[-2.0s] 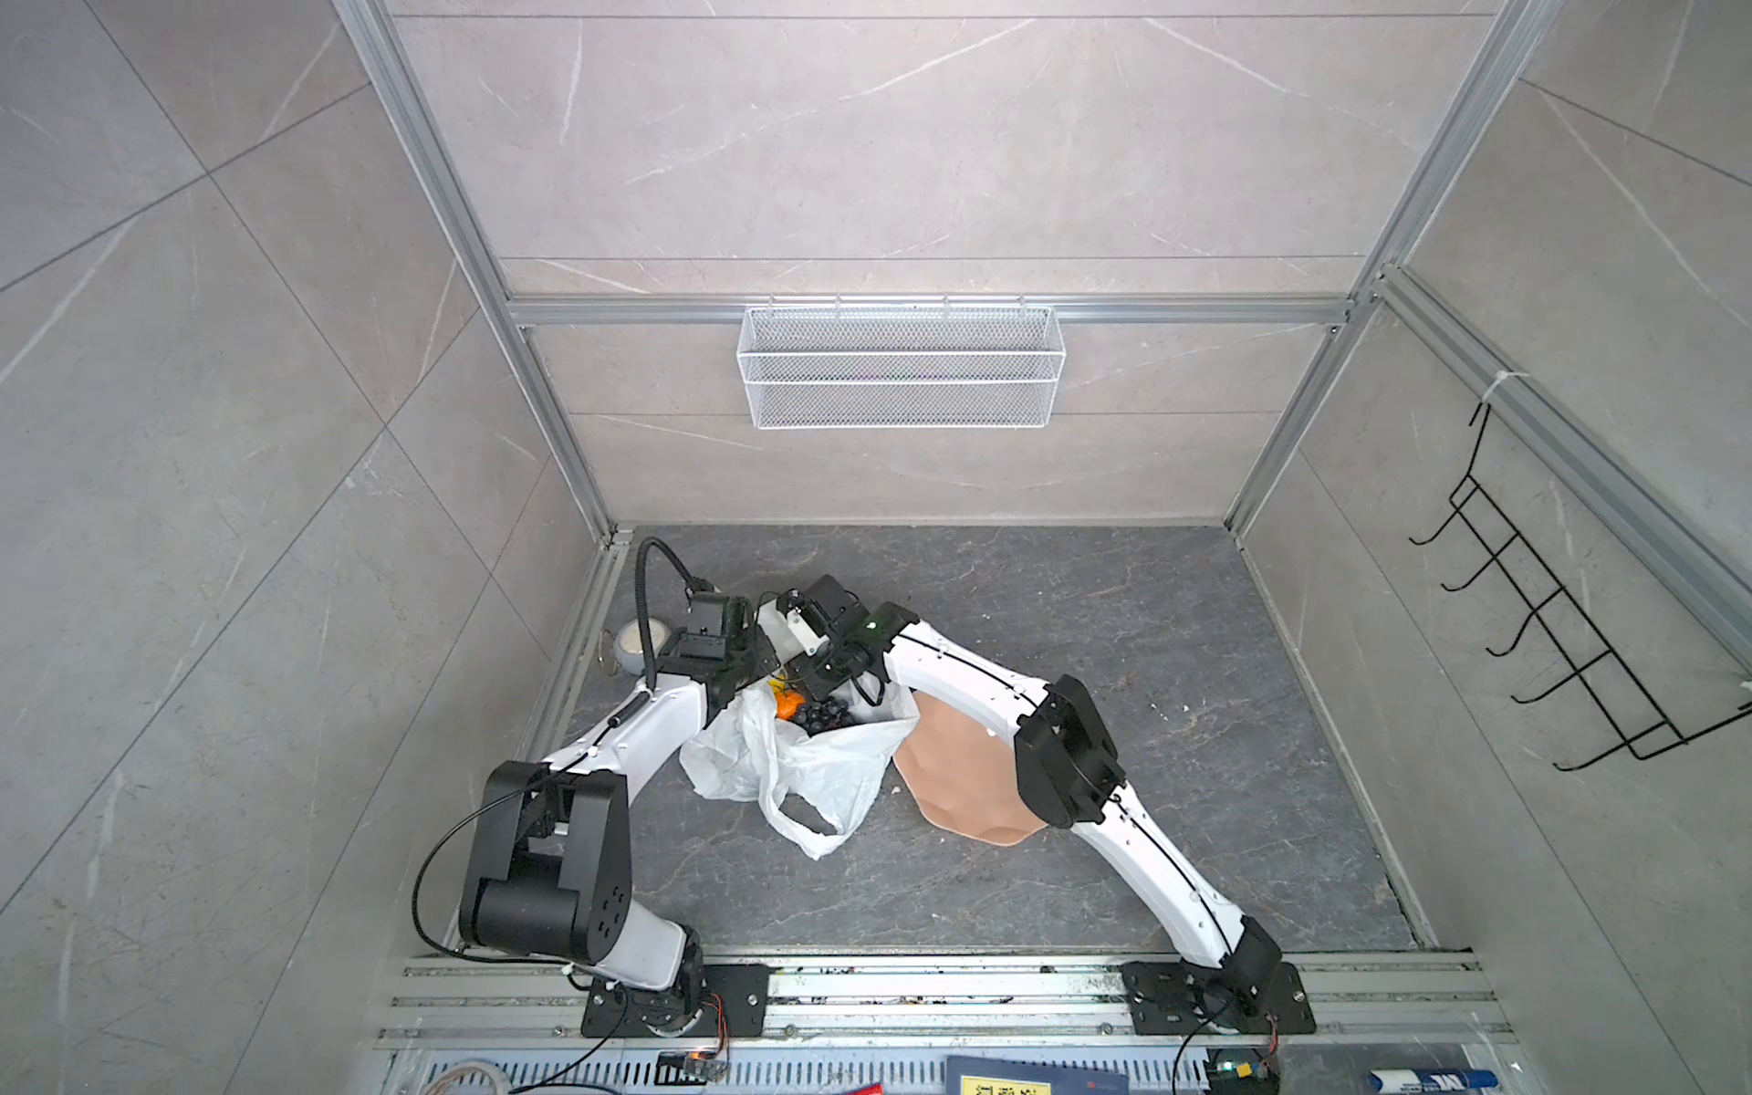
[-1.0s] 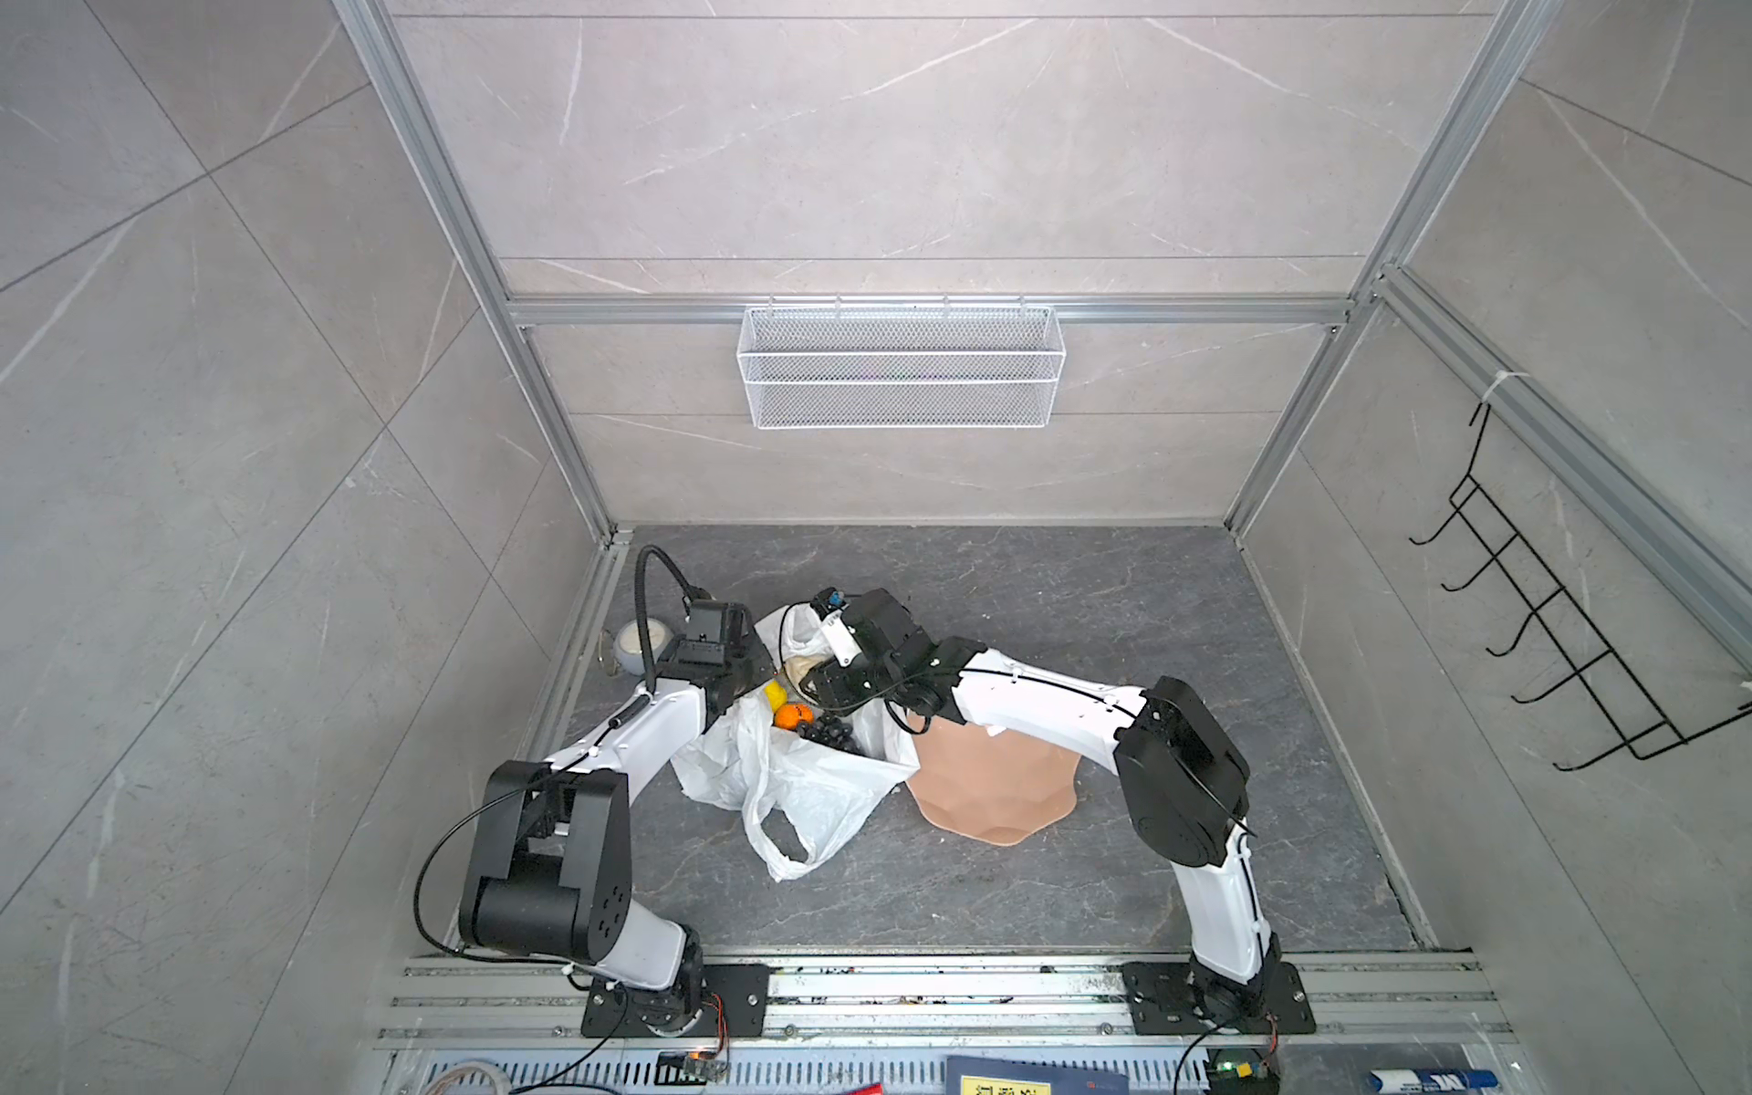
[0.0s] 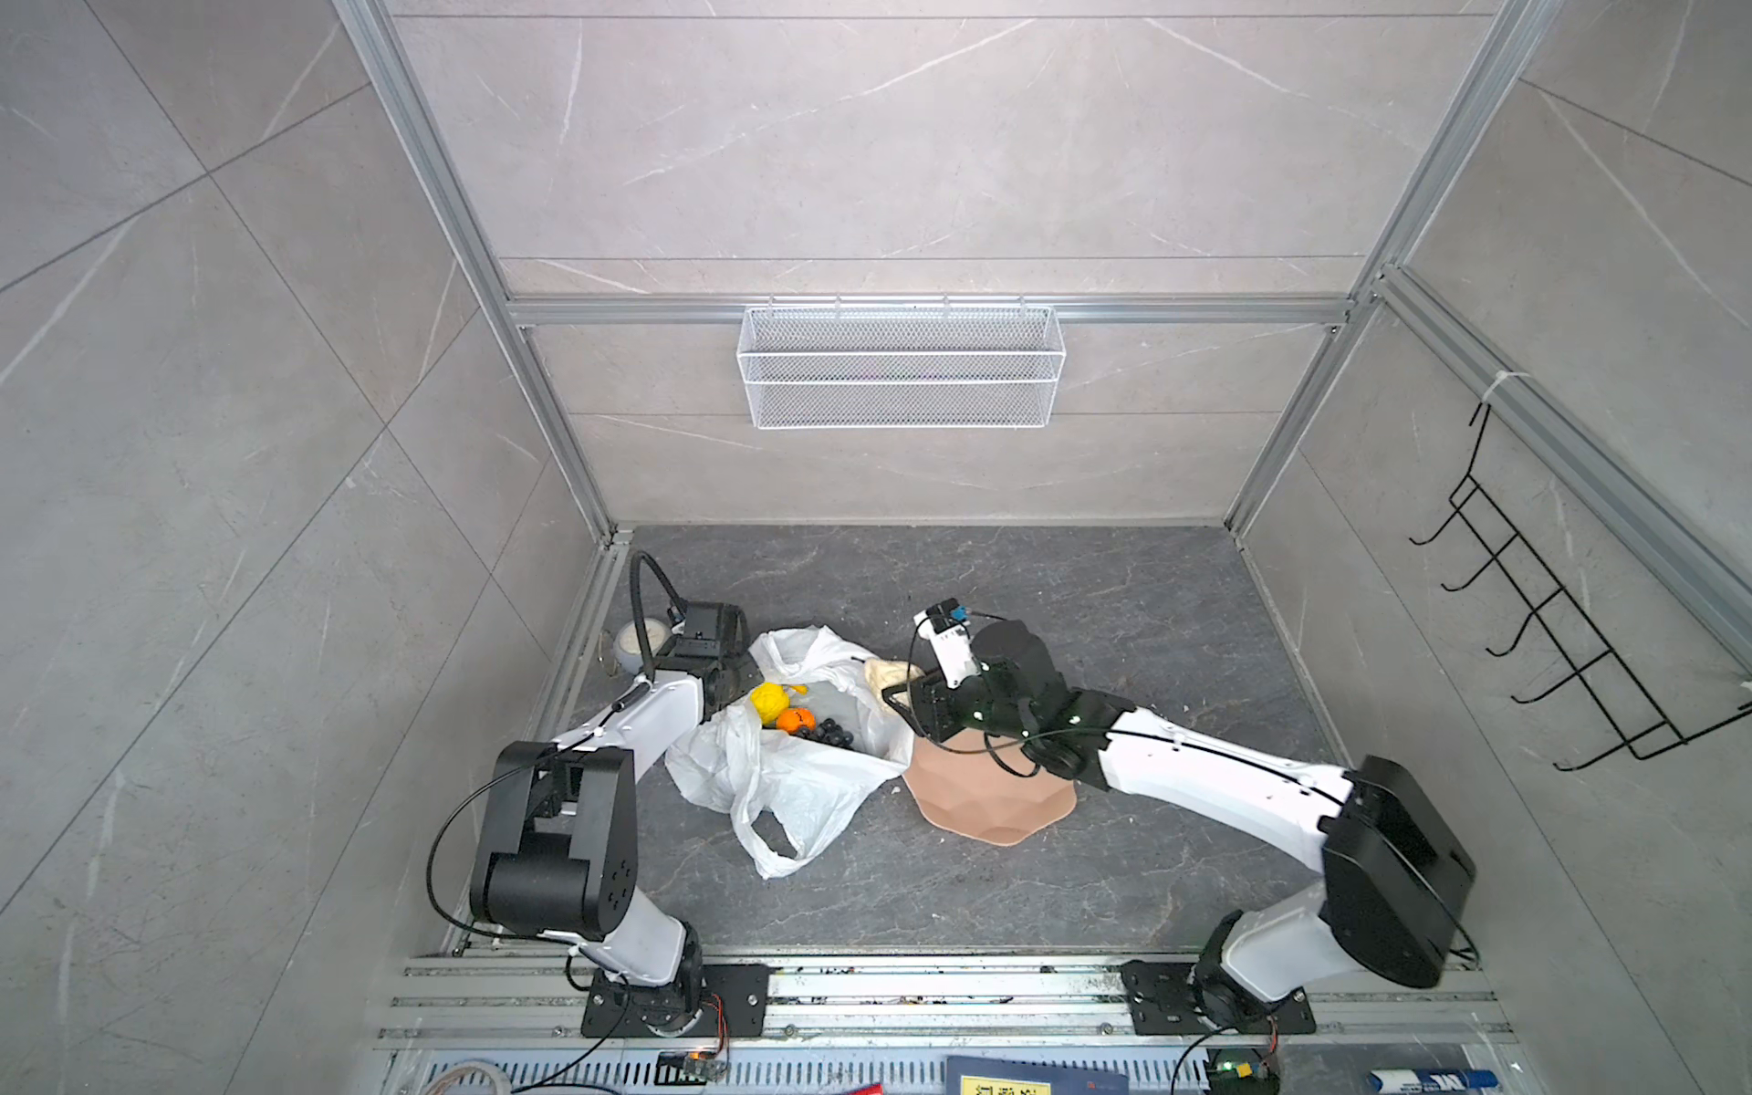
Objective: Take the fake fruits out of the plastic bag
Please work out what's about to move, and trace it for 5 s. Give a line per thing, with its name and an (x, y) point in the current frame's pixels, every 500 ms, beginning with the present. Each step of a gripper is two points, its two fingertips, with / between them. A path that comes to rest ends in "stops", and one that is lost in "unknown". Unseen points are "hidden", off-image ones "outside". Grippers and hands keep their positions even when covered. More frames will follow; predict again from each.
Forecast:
beige round fruit: (887, 679) (931, 694) (966, 707) (964, 712) (966, 725) hidden hidden hidden (975, 750) stops
right gripper: (881, 695)/(898, 665) (921, 709)/(945, 683) (952, 720)/(983, 699) (950, 723)/(985, 704) (947, 728)/(991, 709) (916, 718)/(954, 703) (811, 725)/(830, 700) (782, 717)/(795, 689) (760, 717)/(768, 681) stops

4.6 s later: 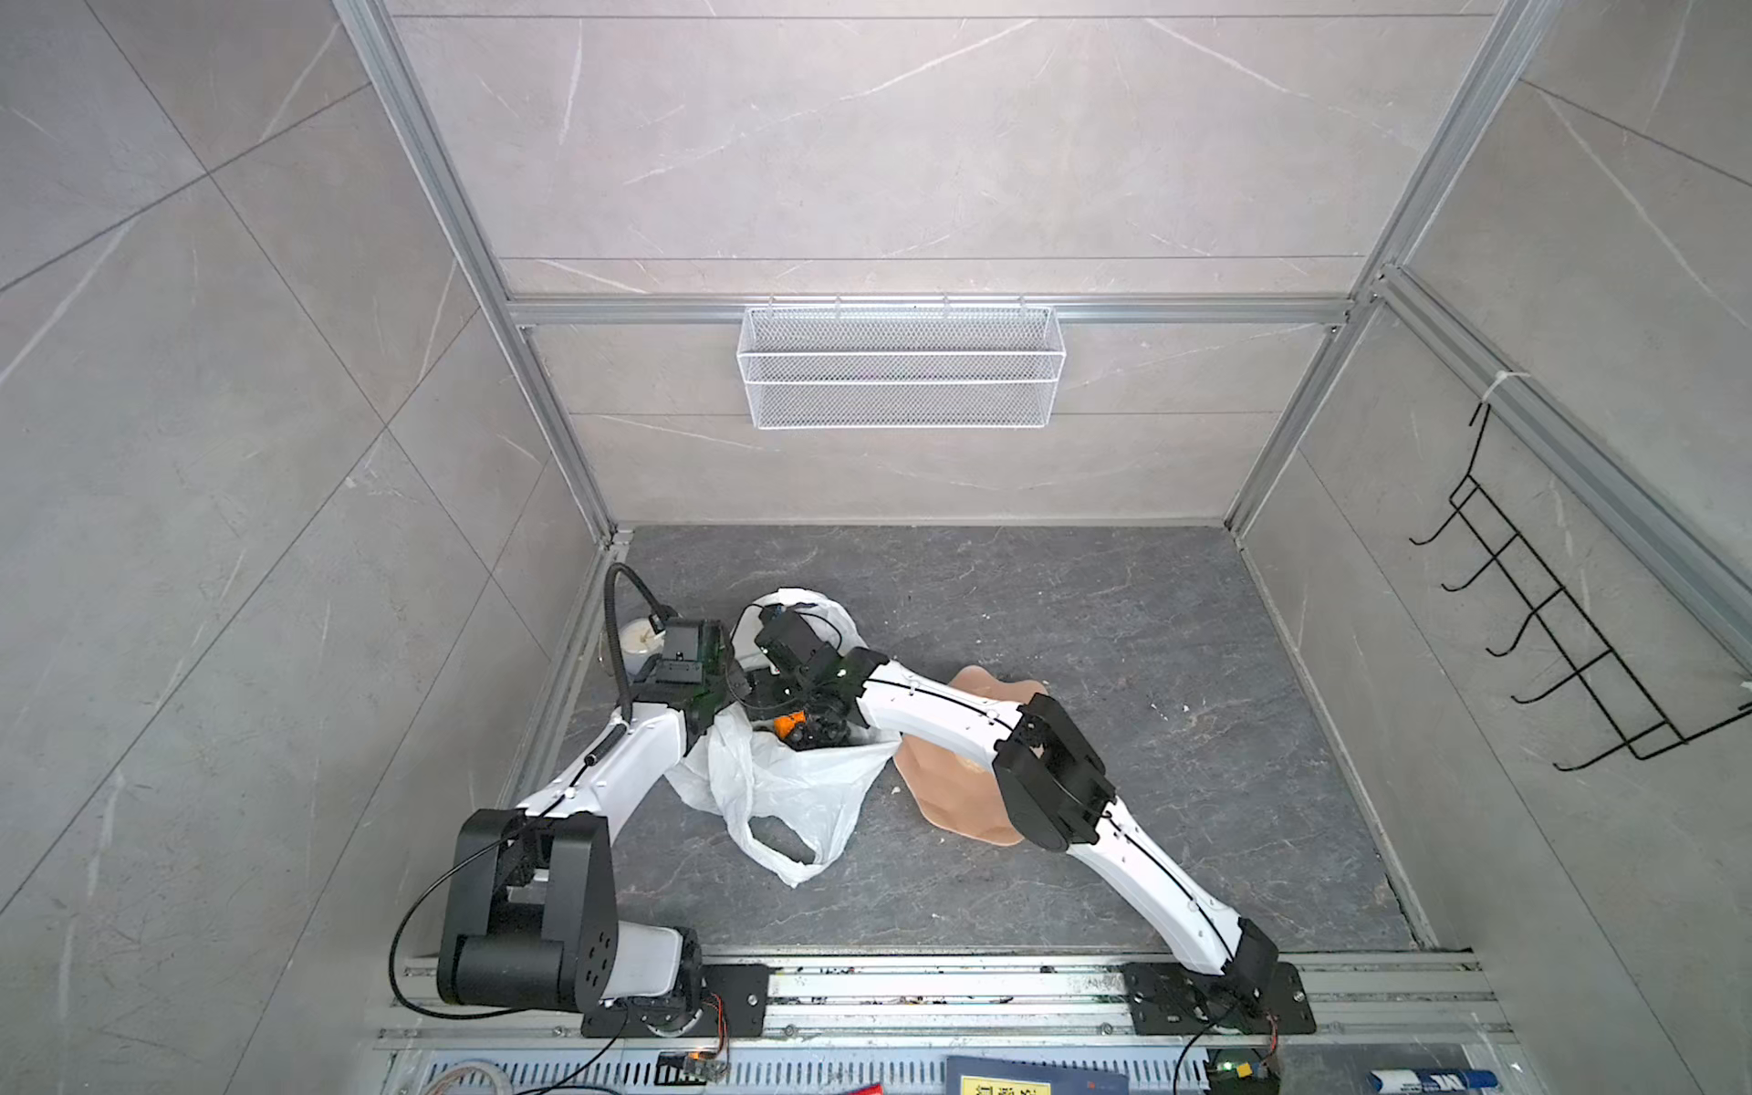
yellow round fruit: hidden hidden (772, 690) (837, 688) (934, 679) (1007, 725) hidden hidden hidden hidden (994, 777)
right gripper: (747, 706)/(758, 673) (758, 706)/(769, 672) (769, 706)/(780, 671) (837, 708)/(852, 671) (934, 701)/(950, 663) (1002, 745)/(1018, 709) (991, 774)/(1015, 748) (982, 787)/(1012, 766) (975, 786)/(1010, 764) (954, 778)/(986, 755) (933, 770)/(959, 746)

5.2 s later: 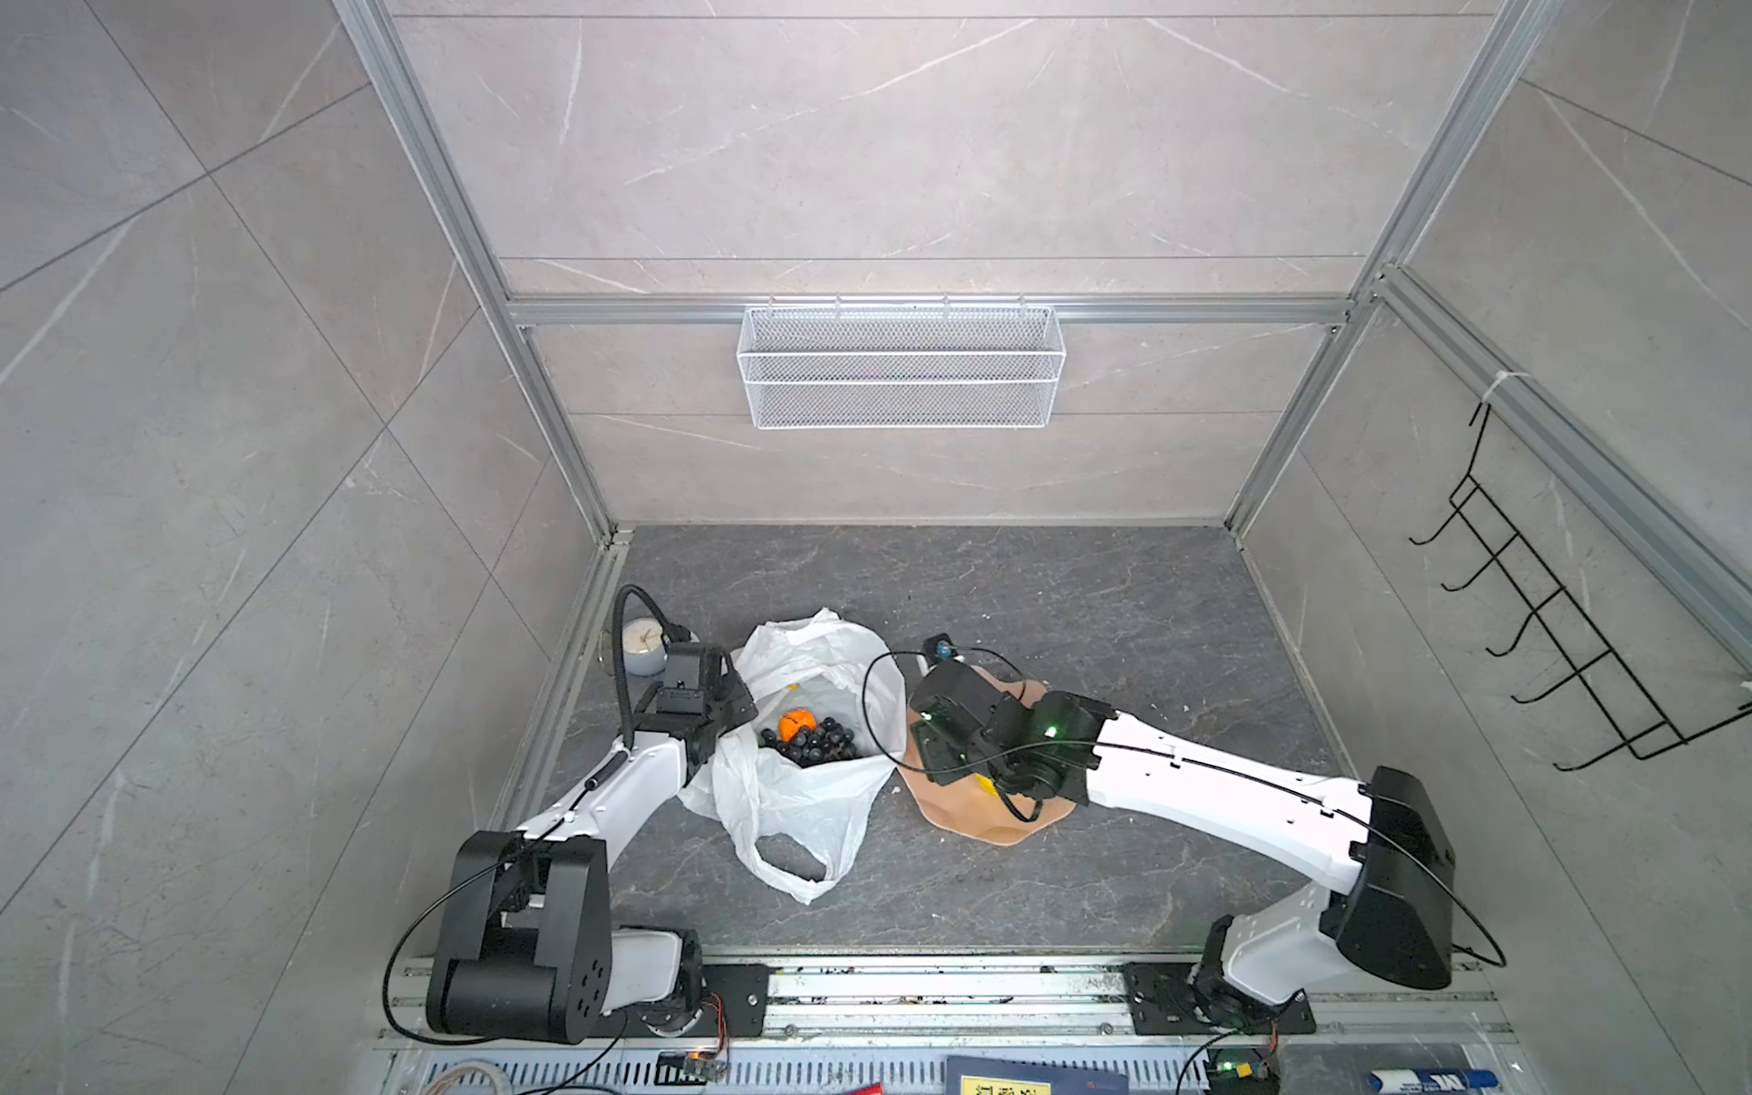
left gripper: (736, 728)/(745, 723) (740, 730)/(749, 724) (745, 731)/(753, 725) (750, 728)/(758, 723) (750, 725)/(758, 720) (747, 712)/(756, 706) (747, 682)/(756, 676) (764, 699)/(771, 692) stops
right gripper: (923, 766)/(947, 742) (845, 746)/(861, 717) (766, 725)/(775, 693) (761, 684)/(769, 652) (753, 687)/(761, 654) (758, 693)/(764, 660) (761, 690)/(766, 657) (792, 697)/(797, 662) (805, 698)/(810, 663) (789, 689)/(797, 656) (786, 691)/(796, 656)

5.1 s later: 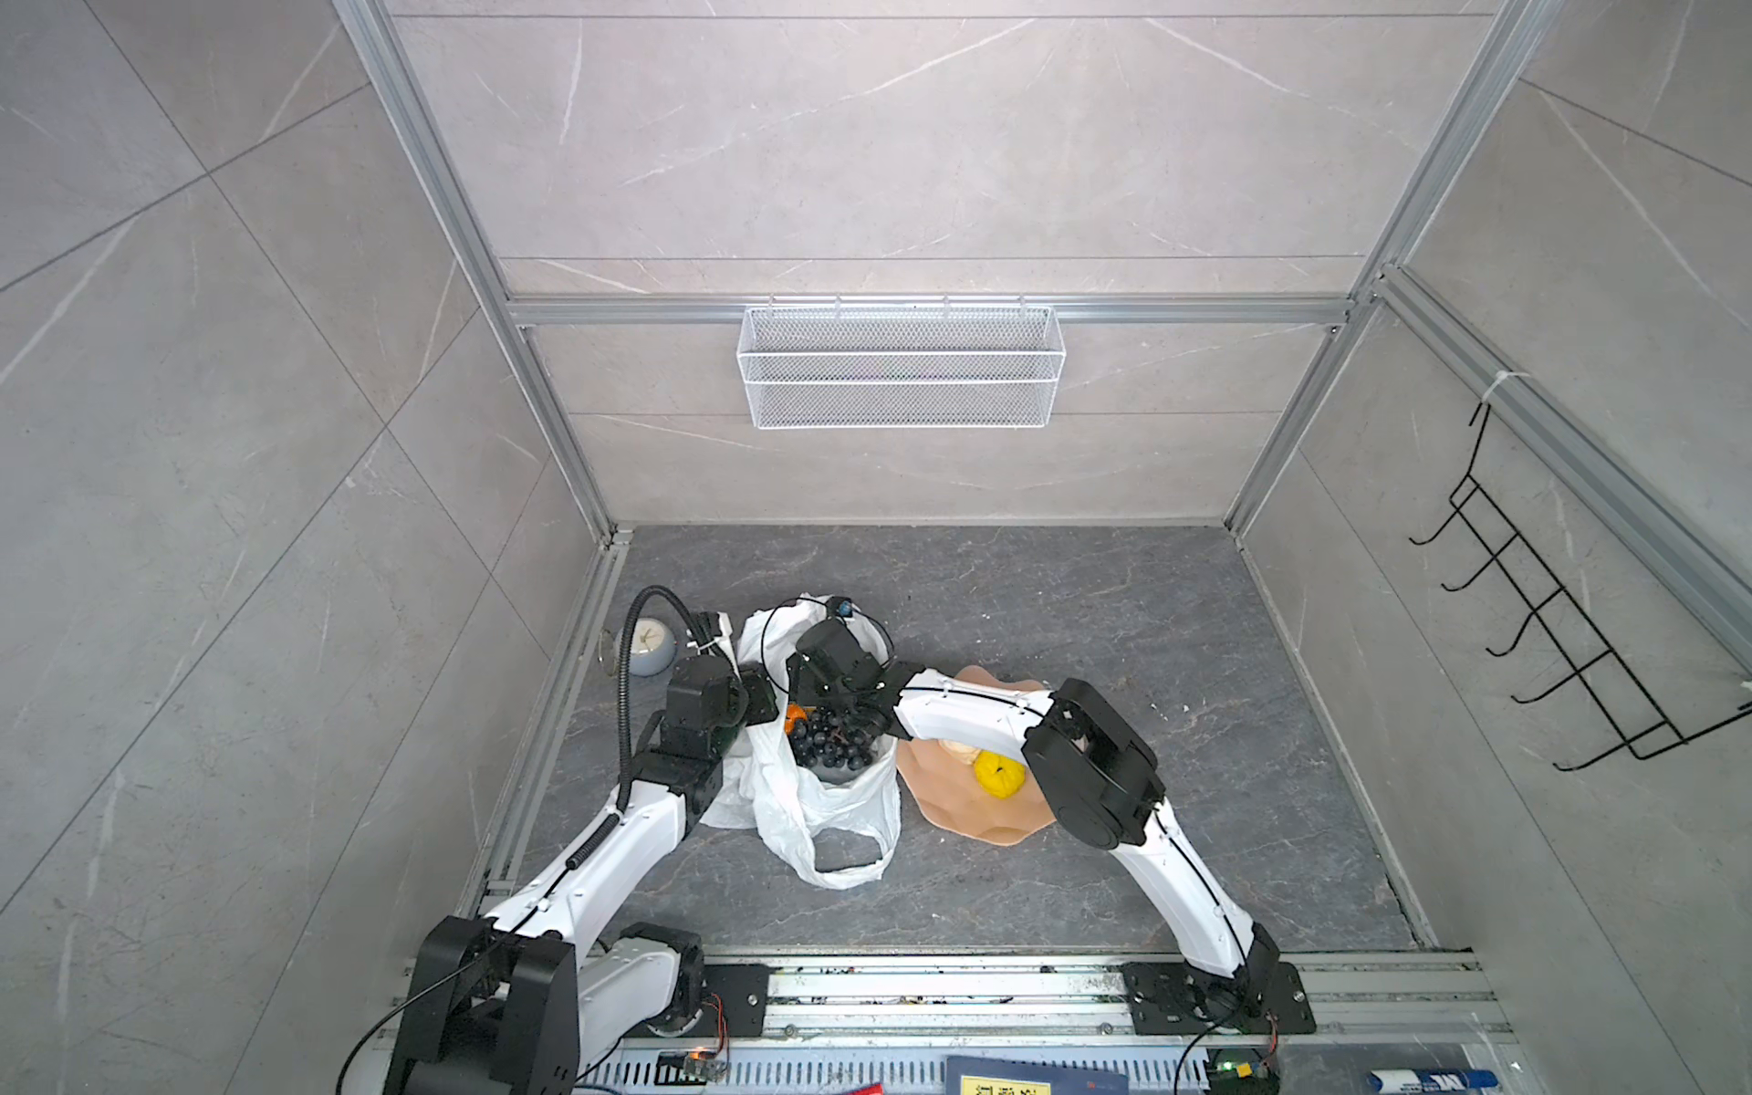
bumpy light green fruit: hidden hidden (816, 673) (860, 704) (988, 696) (1022, 713) (1012, 718) (1003, 720) (1002, 725) hidden hidden
left gripper: (769, 712)/(775, 704) (766, 714)/(772, 706) (758, 723)/(764, 714) (753, 725)/(758, 717) (753, 725)/(758, 717) (753, 725)/(758, 717) (753, 725)/(758, 717) (753, 725)/(758, 717) (753, 725)/(758, 717) (761, 734)/(761, 714) (756, 712)/(734, 668)
right gripper: (786, 693)/(797, 657) (786, 690)/(799, 657) (805, 693)/(824, 660) (857, 723)/(871, 687) (978, 715)/(1002, 682) (1011, 732)/(1028, 694) (1003, 734)/(1020, 697) (997, 734)/(1016, 694) (999, 728)/(1021, 693) (930, 725)/(928, 687) (819, 742)/(821, 709)

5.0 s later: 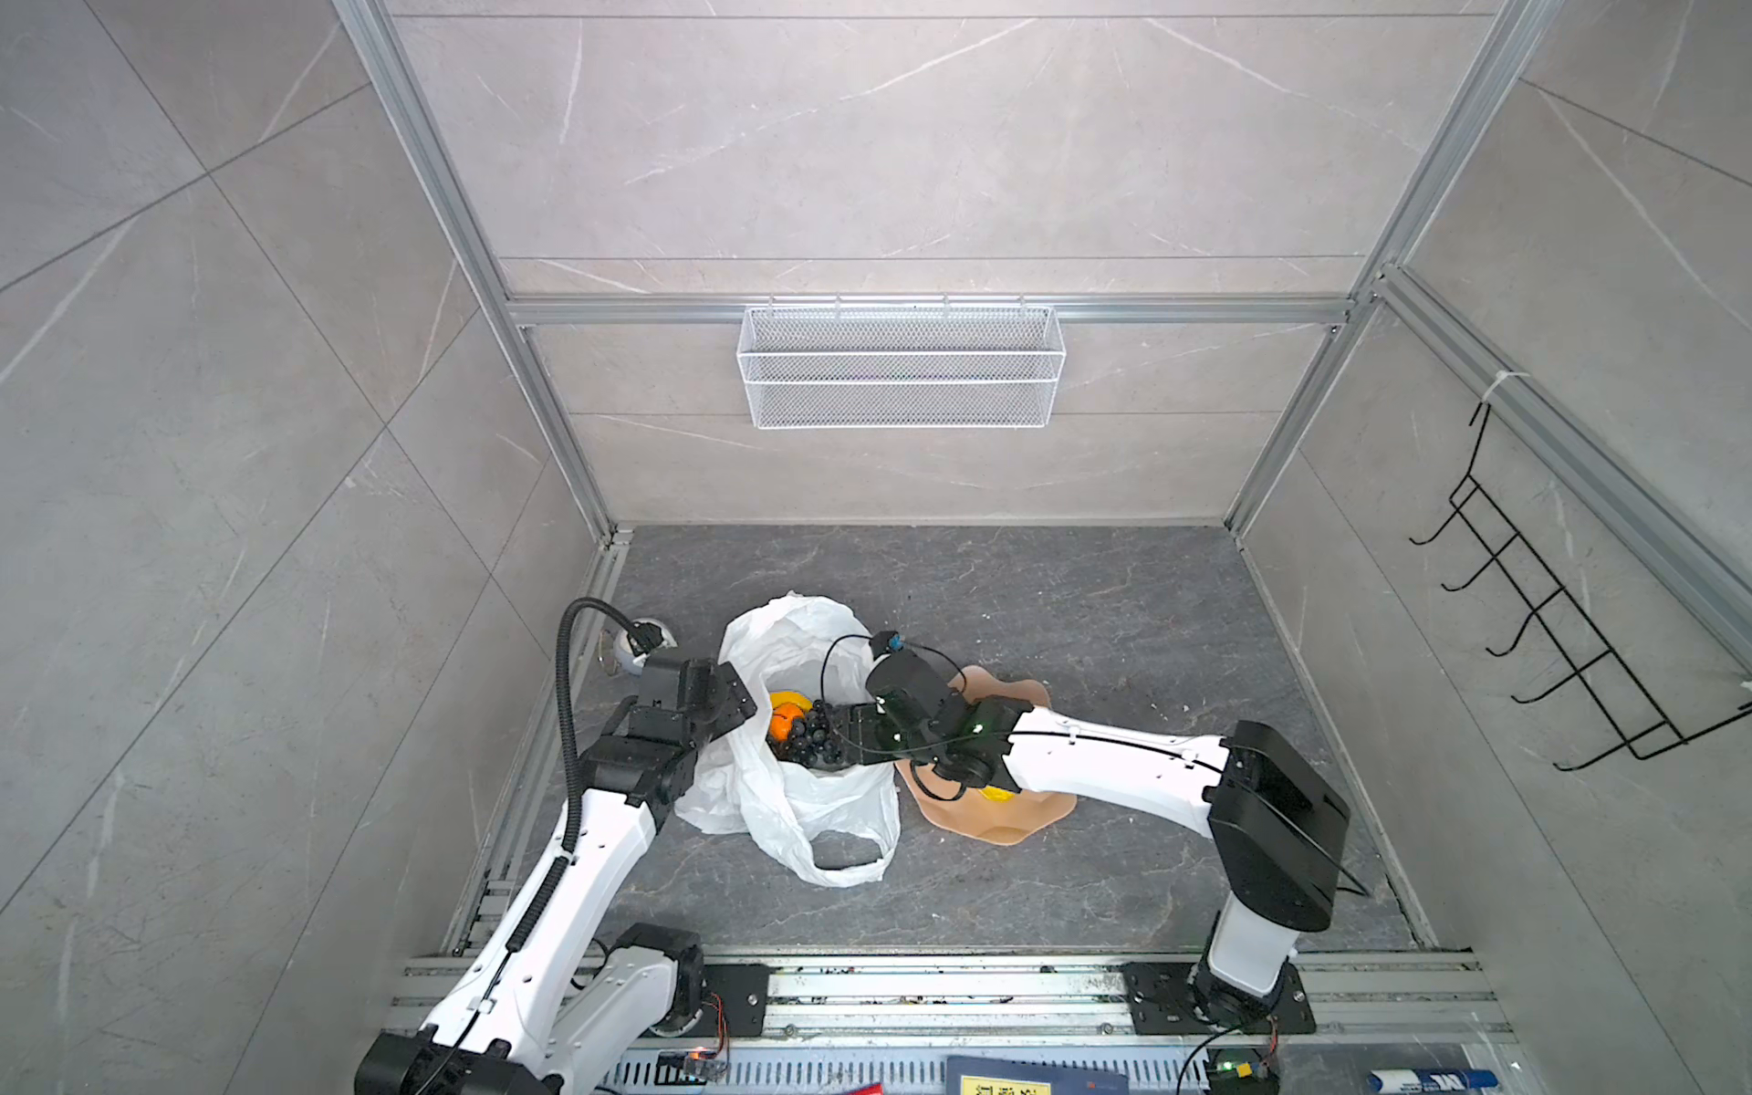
white plastic bag: (797, 742) (794, 747) (778, 768) stops
dark green avocado: hidden hidden (745, 758) (745, 760) (743, 755) (739, 749) (738, 748) (759, 752) (808, 741) (936, 750) hidden
left gripper: (756, 712)/(734, 668) (780, 764)/(783, 736) (728, 793)/(735, 775) (713, 791)/(719, 779) (716, 784)/(722, 774) stops
right gripper: (819, 742)/(821, 709) (816, 780)/(813, 750) (820, 824)/(820, 796) (823, 815)/(821, 787) (776, 785)/(774, 752) (735, 766)/(736, 728) (730, 765)/(735, 729) (751, 771)/(757, 733) (802, 760)/(808, 722) (931, 769)/(939, 731) (945, 797)/(953, 758)

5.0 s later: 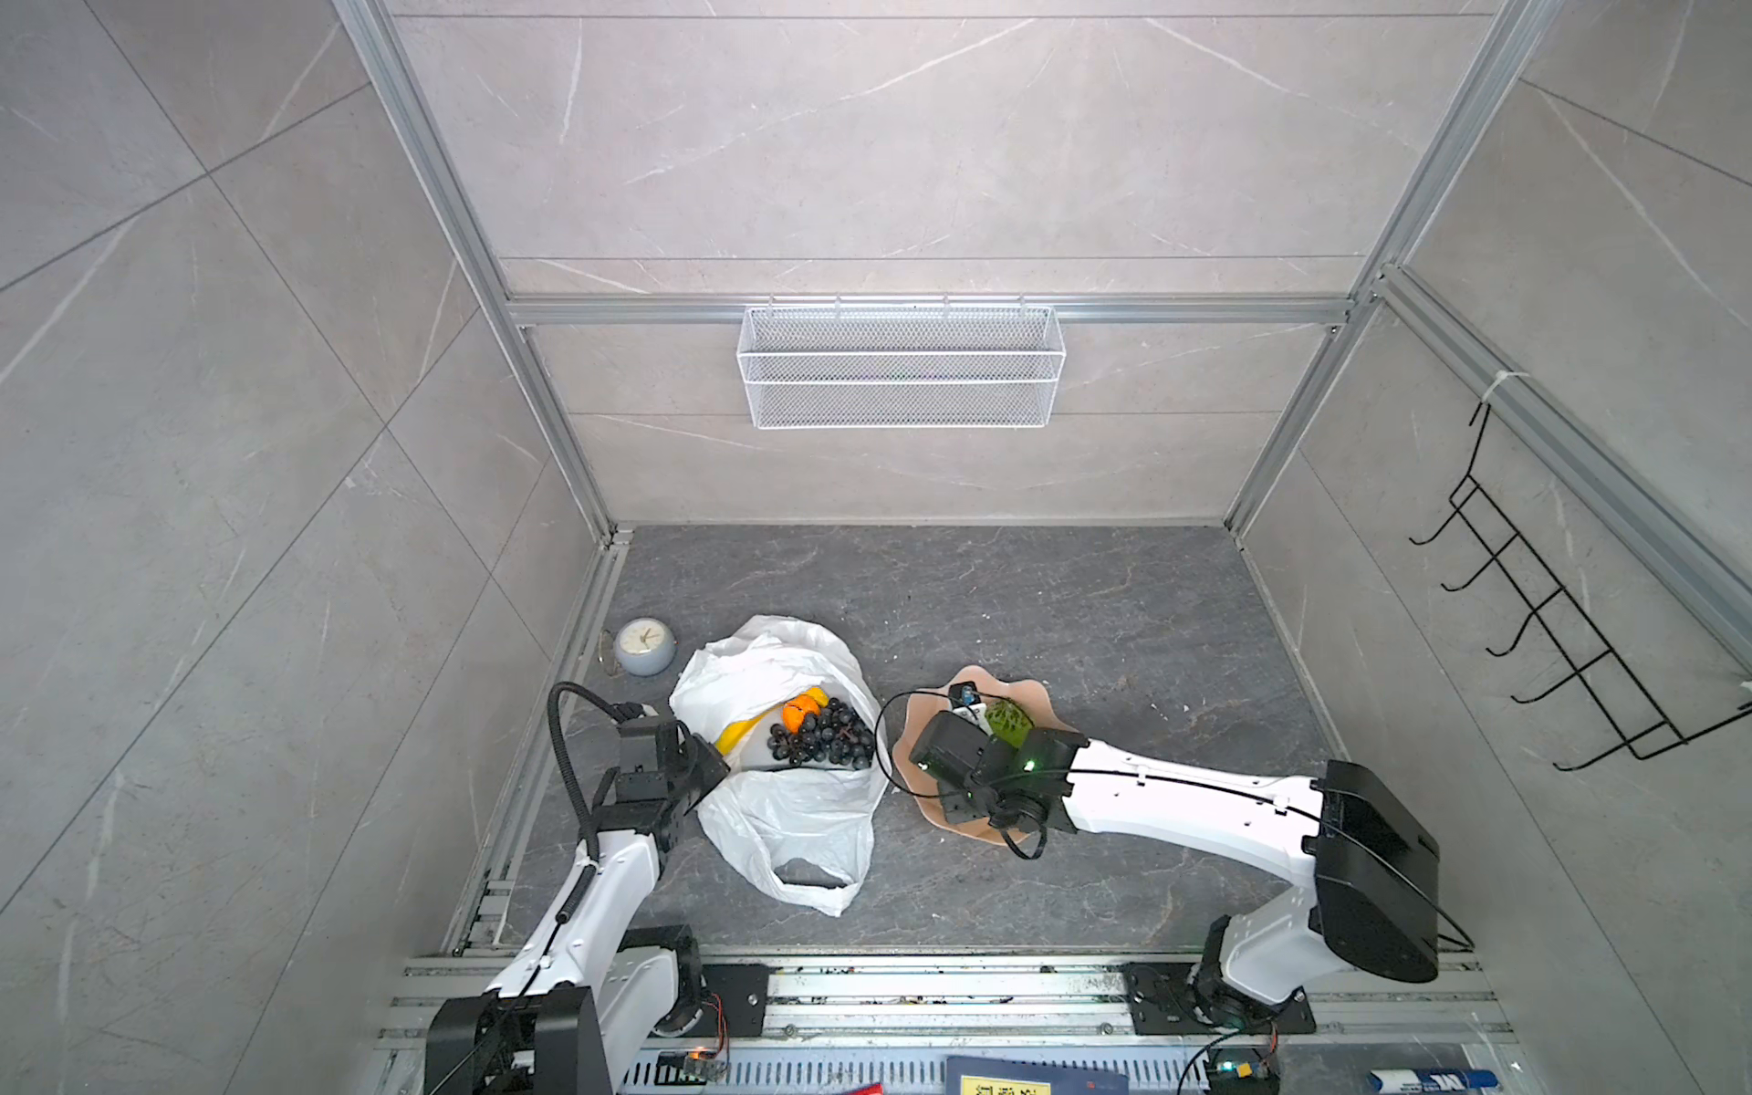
small orange fruit: (797, 712) (797, 712) (797, 712) (797, 712) hidden hidden hidden hidden hidden hidden (953, 720)
right gripper: (945, 797)/(953, 758) (936, 799)/(950, 758) (930, 799)/(948, 756) (886, 783)/(900, 743) (773, 751)/(792, 720) (766, 731)/(797, 709) (766, 731)/(796, 709) (766, 730)/(795, 709) (766, 729)/(794, 709) (797, 734)/(823, 711) (908, 736)/(925, 708)

